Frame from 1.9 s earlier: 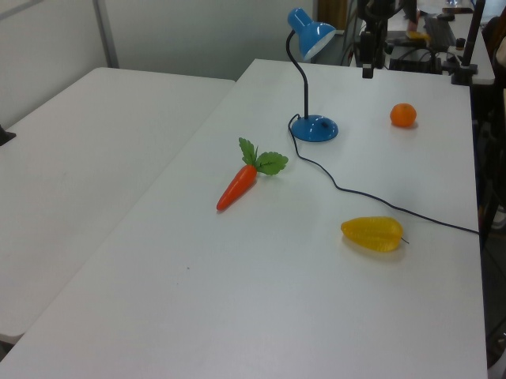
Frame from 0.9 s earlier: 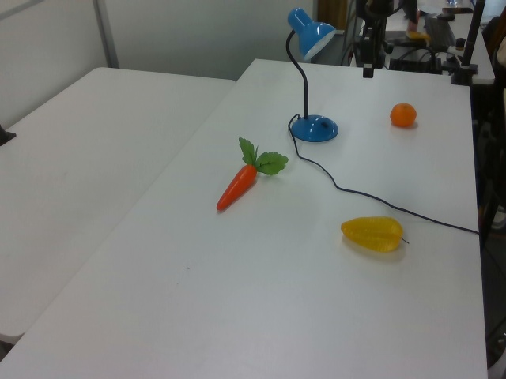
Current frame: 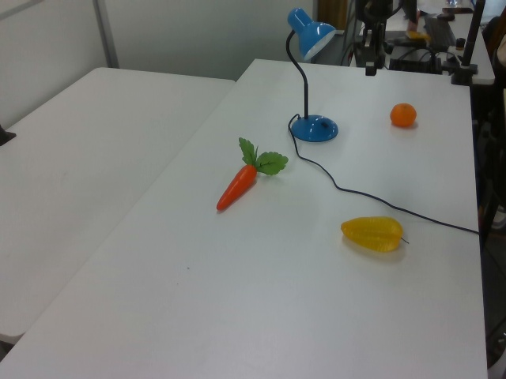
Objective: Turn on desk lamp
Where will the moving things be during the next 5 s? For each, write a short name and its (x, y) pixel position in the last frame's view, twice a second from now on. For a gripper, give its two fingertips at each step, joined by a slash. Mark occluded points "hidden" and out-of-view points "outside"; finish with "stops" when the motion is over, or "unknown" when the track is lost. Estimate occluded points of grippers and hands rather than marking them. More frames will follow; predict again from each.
gripper: (371, 74)/(371, 75) (363, 99)/(363, 99) (353, 123)/(353, 123) (340, 120)/(340, 120) (328, 119)/(328, 119) (326, 120)/(326, 120) stops

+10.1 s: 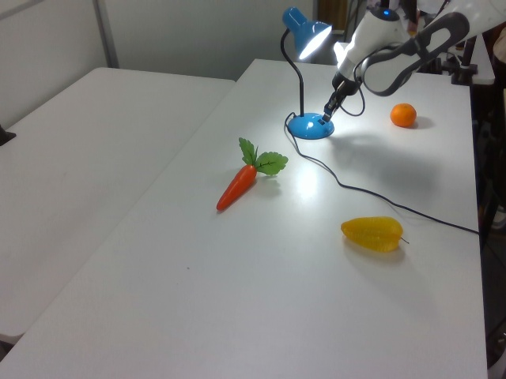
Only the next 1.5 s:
gripper: (326, 120)/(326, 120) (335, 117)/(335, 117) (358, 90)/(358, 92) (369, 76)/(365, 89)

